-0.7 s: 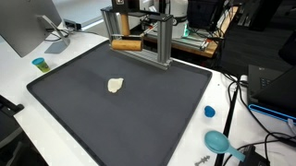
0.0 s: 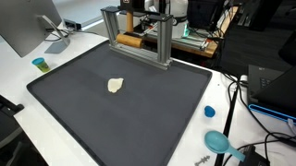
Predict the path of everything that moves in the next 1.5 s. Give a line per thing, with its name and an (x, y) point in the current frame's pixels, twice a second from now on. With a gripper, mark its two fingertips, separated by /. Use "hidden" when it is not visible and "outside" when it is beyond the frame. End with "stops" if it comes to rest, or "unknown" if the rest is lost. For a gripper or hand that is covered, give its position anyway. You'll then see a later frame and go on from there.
wooden roller with handle: (129, 35) (138, 33) (140, 32) (140, 29)
gripper: outside/(134, 1) outside/(142, 1) (135, 3)/(142, 4) outside/(144, 1)

